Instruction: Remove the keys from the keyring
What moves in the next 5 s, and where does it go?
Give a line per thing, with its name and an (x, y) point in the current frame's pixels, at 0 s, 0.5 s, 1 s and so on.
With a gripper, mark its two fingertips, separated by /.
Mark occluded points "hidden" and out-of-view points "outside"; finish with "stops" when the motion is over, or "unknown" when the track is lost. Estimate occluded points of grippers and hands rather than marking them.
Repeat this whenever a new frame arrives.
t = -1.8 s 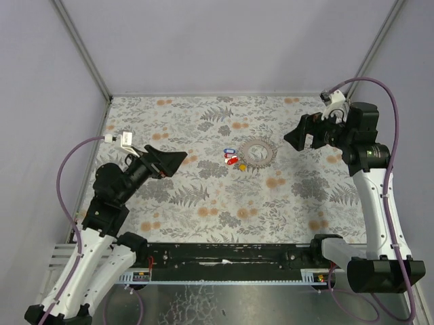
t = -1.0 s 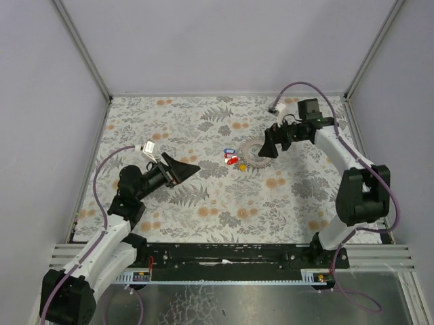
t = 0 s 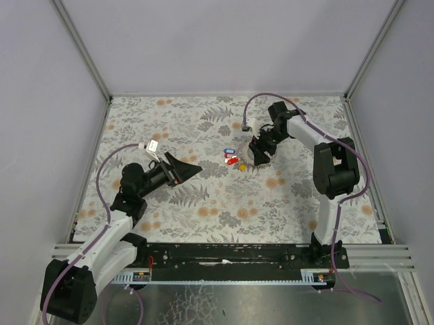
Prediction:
large metal keyring: (258, 153) (258, 153) (258, 153) (257, 153) (255, 157) (249, 165) (243, 174) (242, 177) (242, 179) (242, 185) (241, 190)
blue key tag: (229, 151) (229, 151) (231, 151) (234, 151) (234, 158) (231, 175) (229, 188) hidden hidden hidden (224, 205)
red key tag: (233, 160) (233, 160) (233, 160) (235, 160) (235, 165) (233, 178) (233, 191) (233, 194) (233, 195) (233, 198) (233, 202)
yellow key tag: (242, 167) (242, 167) (242, 166) (241, 164) (239, 167) (237, 177) (237, 188) (237, 191) (236, 194) (237, 197) (238, 201)
robot's left gripper: (194, 170)/(202, 167) (194, 171)/(201, 169) (193, 172)/(201, 170) (193, 172)/(201, 171) (202, 175)/(208, 181) (211, 168)/(219, 183) (219, 165)/(224, 181) (231, 183)/(234, 199) (230, 181)/(233, 193) (234, 187)/(234, 190) (234, 191)/(234, 192)
robot's right gripper: (255, 165)/(258, 154) (253, 166)/(257, 159) (255, 168)/(259, 164) (258, 165)/(258, 165) (258, 161)/(259, 160) (258, 162)/(258, 162) (258, 167)/(258, 167) (256, 169)/(256, 169) (255, 170)/(255, 170) (253, 169)/(253, 169) (252, 172)/(252, 164)

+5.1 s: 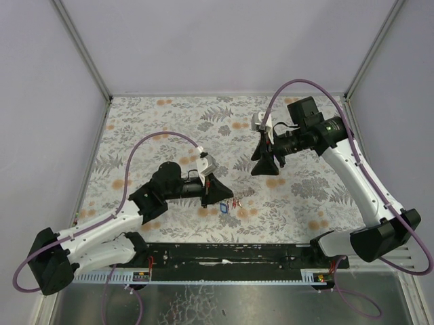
blue key tag: (224, 208) (223, 205) (223, 202) (223, 202) (223, 201) (223, 198) (222, 196) (222, 197) stops
robot's left gripper: (234, 194)/(234, 194) (232, 189)/(232, 189) (233, 190)/(233, 191) (233, 190)/(233, 190) (232, 189)/(232, 189) (223, 172)/(229, 178) (231, 187)/(234, 187) (232, 185)/(237, 186) (234, 187)/(239, 187) (232, 186)/(237, 186) (236, 187)/(236, 187)
robot's right gripper: (251, 174)/(251, 160) (251, 195)/(248, 176) (243, 196)/(240, 178) (241, 197)/(238, 187) (240, 195)/(240, 195) stops

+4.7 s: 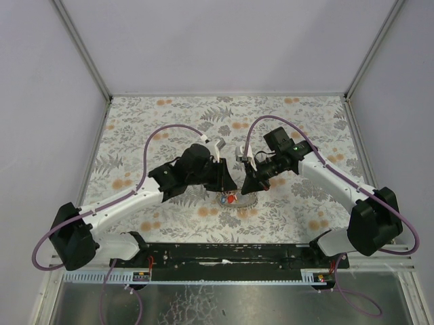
large metal keyring: (237, 199) (238, 199) (238, 199) (238, 197) (239, 195) (238, 195) (238, 197) (237, 195) (236, 186) (231, 172) (229, 162)
blue key tag: (224, 200) (224, 200) (224, 200) (224, 199) (224, 199) (224, 198) (222, 199) (219, 197) (217, 191) (213, 180) (213, 173)
red key tag: (231, 198) (232, 199) (233, 199) (232, 198) (232, 197) (230, 198) (229, 199) (226, 197) (224, 190) (221, 177) (219, 170)
yellow key tag: (235, 198) (236, 198) (236, 198) (236, 197) (235, 197) (234, 197) (233, 198) (231, 196) (228, 190) (225, 176) (224, 168)
robot's left gripper: (234, 187)/(237, 187) (236, 187)/(236, 187) (237, 188)/(238, 189) (235, 188)/(235, 188) (235, 186)/(235, 186) (236, 187)/(237, 187) (235, 187)/(235, 187) (231, 191)/(231, 191) (228, 178)/(229, 178) (223, 160)/(223, 160) (218, 150)/(218, 150)
robot's right gripper: (242, 192)/(242, 192) (242, 193)/(242, 193) (242, 193)/(242, 193) (242, 195)/(241, 189) (241, 194)/(238, 183) (240, 193)/(238, 187) (241, 193)/(240, 189) (242, 196)/(239, 186) (240, 181)/(237, 173) (235, 179)/(235, 177) (230, 151)/(231, 152)

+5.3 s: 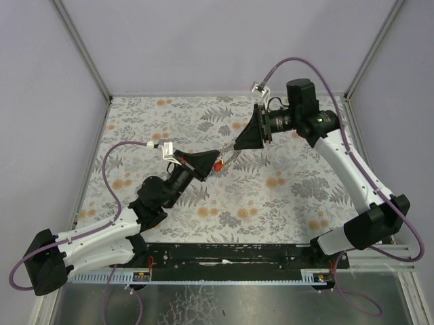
large metal keyring: (227, 156) (235, 169) (237, 175) (237, 180) (239, 181) (246, 179) (250, 175) stops
blue key tag: (213, 169) (218, 178) (221, 184) (222, 185) (224, 186) (228, 183) (231, 175) (231, 174) hidden hidden hidden
red key tag: (218, 166) (224, 175) (229, 182) (229, 182) (230, 183) (234, 180) (236, 175) (236, 173) (238, 174) (240, 175) (241, 178)
yellow key tag: (222, 163) (229, 173) (233, 179) (234, 179) (234, 180) (238, 179) (240, 173) (240, 173) (241, 173) (243, 173) (245, 175)
robot's left gripper: (218, 150)/(219, 151) (227, 159)/(227, 160) (233, 166)/(233, 166) (233, 165)/(233, 165) (229, 164)/(230, 164) (220, 161)/(227, 162) (232, 176)/(237, 178) (236, 179)/(240, 180) (238, 176)/(242, 178) (241, 172)/(244, 173) (241, 172)/(242, 172)
robot's right gripper: (234, 147)/(235, 142) (247, 174)/(244, 152) (244, 175)/(240, 158) (242, 171)/(241, 168) (242, 173)/(242, 171) (249, 169)/(248, 167) (252, 165)/(252, 163) stops

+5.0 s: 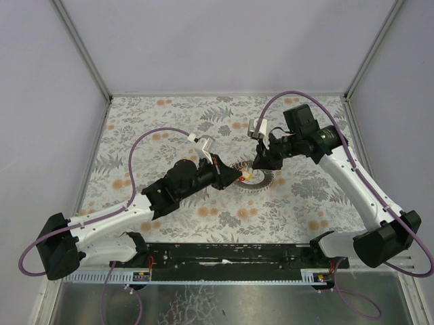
large metal keyring: (252, 176) (253, 177) (254, 178) (252, 182) (248, 187) (230, 199) (232, 198) (235, 198) (230, 199) (233, 191) (235, 188)
blue key tag: hidden hidden (229, 183) (231, 192) (230, 200) (217, 207) (219, 205) (222, 203) (217, 204) (220, 198) (221, 197)
red key tag: (241, 178) (239, 180) (240, 182) (240, 190) (237, 197) (221, 200) (225, 201) (229, 202) (224, 202) (228, 197) (230, 196)
yellow key tag: (245, 175) (244, 175) (241, 174) (239, 183) (233, 187) (227, 193) (229, 193) (230, 194) (230, 193) (226, 190) (224, 189)
robot's left gripper: (241, 172)/(242, 172) (239, 171)/(239, 171) (237, 168)/(237, 168) (235, 176)/(235, 177) (232, 179)/(232, 179) (228, 185)/(228, 185) (230, 185)/(230, 185) (232, 185)/(233, 185) (231, 186)/(232, 186) (226, 182)/(226, 183) (223, 181)/(223, 181)
robot's right gripper: (253, 167)/(253, 165) (254, 168)/(254, 166) (255, 171)/(255, 169) (253, 177)/(252, 175) (251, 180)/(249, 174) (244, 191)/(239, 174) (238, 200)/(234, 182) (236, 202)/(233, 186) (236, 189)/(236, 189) (241, 180)/(241, 180) (240, 177)/(240, 177)

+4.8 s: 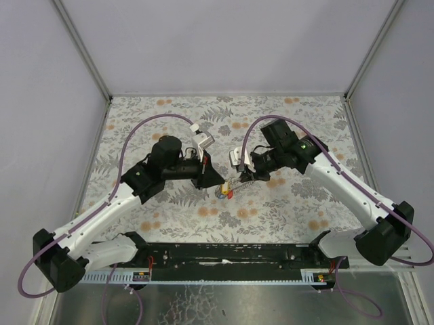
large metal keyring: (235, 186) (235, 190) (234, 193) (232, 195) (229, 198) (228, 199) (227, 200) (227, 198) (227, 196) (229, 196) (228, 192)
blue key tag: (222, 195) (221, 199) (220, 203) (217, 204) (213, 206) (209, 205) (206, 203) (208, 203) (209, 203) (213, 207) (212, 203)
red key tag: (230, 194) (229, 197) (228, 200) (226, 201) (223, 202) (220, 202) (218, 202) (219, 202) stops
robot's right gripper: (241, 180)/(241, 180) (241, 178)/(241, 178) (239, 186)/(239, 185) (233, 189)/(232, 180) (230, 199)/(227, 186) (225, 195)/(223, 182) (227, 196)/(224, 184) (226, 196)/(224, 185) (226, 193)/(225, 187) (226, 190)/(224, 184) (229, 193)/(226, 182)

